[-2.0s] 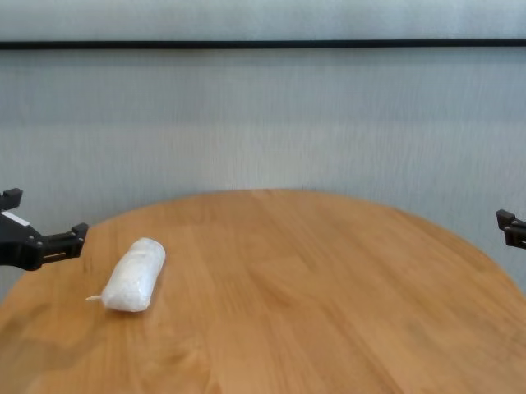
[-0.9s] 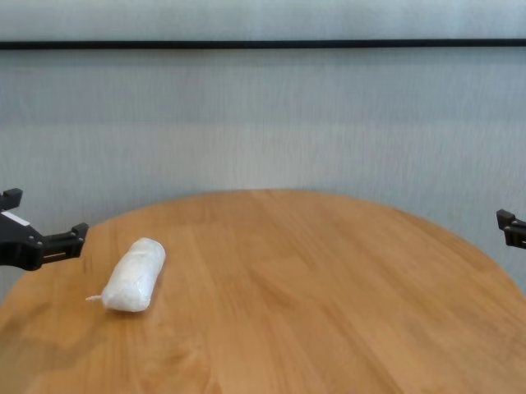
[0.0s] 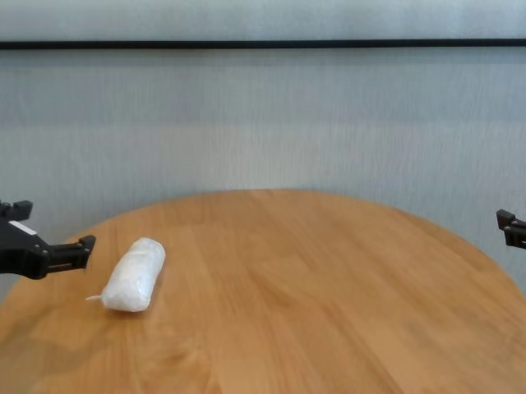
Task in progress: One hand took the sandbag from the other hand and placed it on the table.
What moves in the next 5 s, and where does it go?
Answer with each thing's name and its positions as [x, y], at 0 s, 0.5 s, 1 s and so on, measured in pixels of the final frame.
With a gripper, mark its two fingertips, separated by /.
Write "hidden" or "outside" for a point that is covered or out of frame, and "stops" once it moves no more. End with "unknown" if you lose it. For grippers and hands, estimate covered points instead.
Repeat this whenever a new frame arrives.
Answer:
robot's left gripper: [28, 193]/[87, 225] [41, 211]/[100, 236] [71, 222]/[131, 239] [86, 225]/[146, 240] [89, 242]/[148, 256] [98, 256]/[155, 270] [105, 258]/[161, 273] [106, 263]/[162, 277] [110, 270]/[166, 283] [109, 277]/[165, 291] [106, 279]/[161, 295]

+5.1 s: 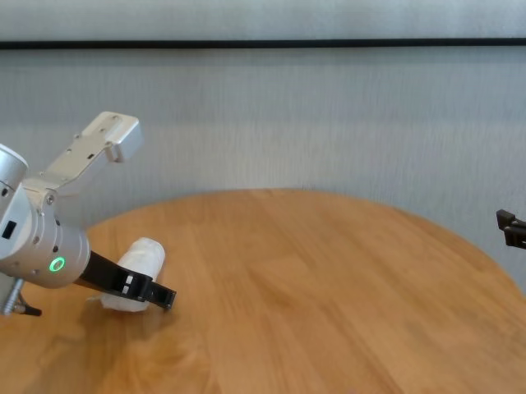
white plastic-wrapped sandbag: [135, 276] [137, 275] [141, 274] [141, 274] [141, 274] [145, 271] [150, 267] [157, 259] [172, 240] [202, 208] [246, 170]
robot's left gripper: [107, 279]/[160, 295] [112, 280]/[157, 293] [117, 282]/[152, 291] [118, 282]/[151, 291] [118, 282]/[150, 290] [120, 281]/[152, 290] [128, 276]/[159, 285] [138, 263]/[168, 273] [153, 241]/[182, 253] [184, 206]/[212, 220] [227, 170]/[253, 186]

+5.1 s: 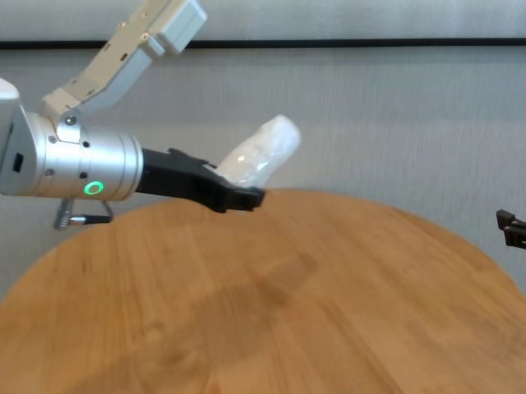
white plastic-wrapped sandbag: [255, 163] [289, 128] [312, 110] [321, 104] stops
robot's left gripper: [235, 164]/[261, 180] [269, 135]/[296, 152] [293, 120]/[319, 139] [304, 119]/[329, 141] [304, 117]/[328, 139] [299, 112]/[323, 133] stops
robot's right gripper: [495, 215]/outside [495, 215]/outside [495, 215]/outside [495, 215]/outside [495, 215]/outside [495, 215]/outside [495, 215]/outside [492, 214]/outside [475, 208]/outside [467, 182]/[512, 186] [459, 155]/[491, 179]

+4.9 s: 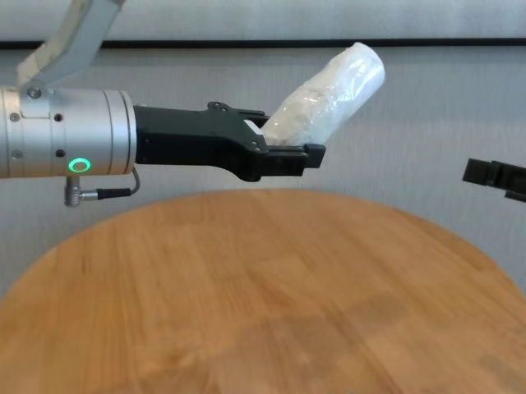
robot's right gripper: [462, 161]/[498, 181] [451, 141]/[476, 173] [440, 117]/[456, 154] [433, 84]/[447, 118] [412, 71]/[427, 105] [379, 63]/[392, 105] [350, 54]/[363, 100] [332, 51]/[348, 97] [331, 53]/[346, 96] [334, 58]/[345, 90] [338, 64]/[344, 84]

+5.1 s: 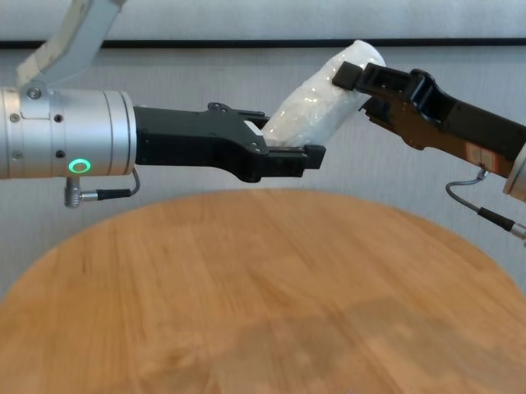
white plastic-wrapped sandbag: [321, 103] [321, 103] [321, 103] [322, 107] [322, 112] [323, 118] [329, 121] [346, 124] [362, 127] [377, 129] [403, 139]
robot's left gripper: [299, 113]/[323, 134] [299, 113]/[323, 134] [299, 113]/[323, 134] [299, 113]/[323, 134] [297, 111]/[325, 135] [292, 107]/[329, 140] [288, 105]/[330, 141] [279, 95]/[323, 129] [260, 81]/[307, 110] [234, 79]/[285, 106] [211, 83]/[265, 108]
robot's right gripper: [338, 65]/[344, 84] [339, 66]/[345, 83] [339, 69]/[345, 86] [339, 74]/[344, 91] [340, 78]/[344, 95] [341, 82]/[346, 98] [349, 82]/[354, 98] [362, 84]/[367, 100] [375, 87]/[381, 102] [394, 89]/[400, 103] [422, 96]/[429, 109]

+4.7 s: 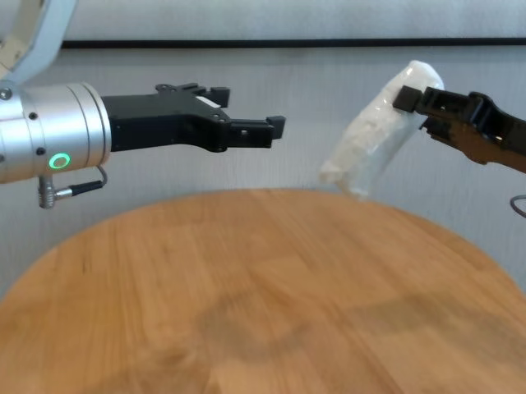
white plastic-wrapped sandbag: [384, 130] [416, 145] [428, 189] [427, 252] [430, 280] [430, 282] [431, 291] [445, 311] [453, 321] stops
robot's left gripper: [224, 81]/[276, 107] [206, 84]/[261, 108] [205, 83]/[260, 108] [206, 83]/[261, 108] [206, 83]/[261, 108] [206, 83]/[261, 108] [206, 83]/[261, 108] [206, 83]/[261, 108] [206, 83]/[261, 108] [206, 83]/[261, 108] [204, 87]/[259, 111]
robot's right gripper: [404, 91]/[410, 105] [431, 105]/[438, 117] [430, 154]/[439, 161] [420, 217]/[432, 220] [423, 252]/[438, 252] [426, 257]/[441, 257] [424, 259]/[443, 259] [417, 260]/[449, 260] [413, 259]/[455, 259] stops

